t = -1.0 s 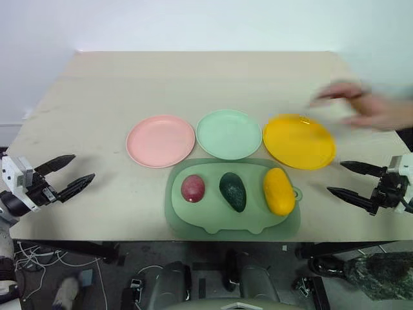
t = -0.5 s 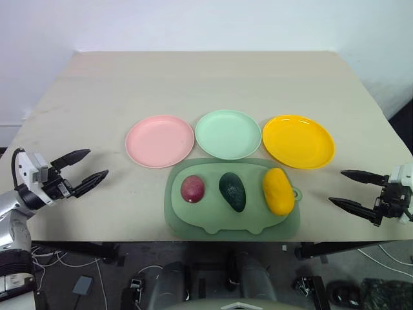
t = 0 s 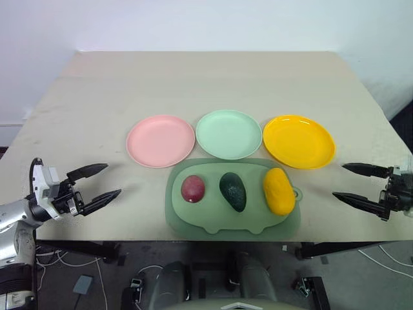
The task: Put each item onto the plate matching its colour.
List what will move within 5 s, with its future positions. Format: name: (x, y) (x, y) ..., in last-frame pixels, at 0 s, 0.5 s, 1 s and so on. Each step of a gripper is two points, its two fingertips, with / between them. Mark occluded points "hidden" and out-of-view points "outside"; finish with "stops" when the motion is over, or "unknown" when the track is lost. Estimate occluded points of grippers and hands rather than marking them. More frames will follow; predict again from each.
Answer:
yellow mango: (279, 191) (279, 191) (276, 192) (272, 186) (296, 146) (297, 137) (296, 136) (296, 136) (295, 136) (294, 136) (299, 138)
dark green avocado: (233, 191) (233, 191) (233, 191) (233, 191) (231, 192) (229, 191) (229, 191) (229, 191) (226, 170) (228, 130) (225, 133)
left gripper: (108, 165)/(121, 190) (126, 158)/(137, 186) (136, 159)/(146, 187) (136, 163)/(147, 189) (138, 158)/(149, 184) (136, 161)/(147, 187) (139, 161)/(148, 187) (139, 163)/(150, 189) (140, 161)/(151, 187) (143, 158)/(154, 185) (150, 161)/(161, 189)
right gripper: (342, 165)/(332, 193) (294, 170)/(280, 190) (283, 176)/(264, 192) (278, 175)/(259, 191) (299, 136)/(283, 147) (292, 130)/(274, 144) (241, 164)/(222, 180) (234, 179)/(214, 194) (229, 162)/(213, 172) (230, 123)/(216, 131) (257, 116)/(239, 127)

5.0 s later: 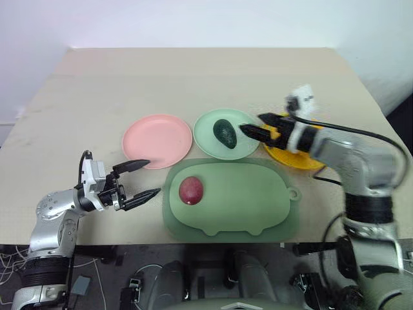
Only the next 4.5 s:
red passion fruit: (191, 191) (189, 190) (190, 189) (192, 188) (191, 184) (179, 172) (159, 154) (144, 139) (143, 139) (146, 139)
left gripper: (150, 161)/(161, 189) (159, 165)/(168, 192) (180, 168)/(194, 195) (190, 165)/(209, 188) (193, 168)/(210, 186) (180, 158)/(197, 174) (158, 140)/(178, 153) (141, 125)/(162, 136) (116, 120)/(137, 135) (98, 139)/(117, 158)
right gripper: (257, 116)/(239, 127) (329, 158)/(312, 182) (331, 171)/(318, 200) (326, 175)/(313, 204) (312, 178)/(303, 211) (302, 174)/(295, 207) (296, 169)/(289, 202) (290, 166)/(284, 198) (297, 165)/(289, 196) (310, 165)/(300, 194)

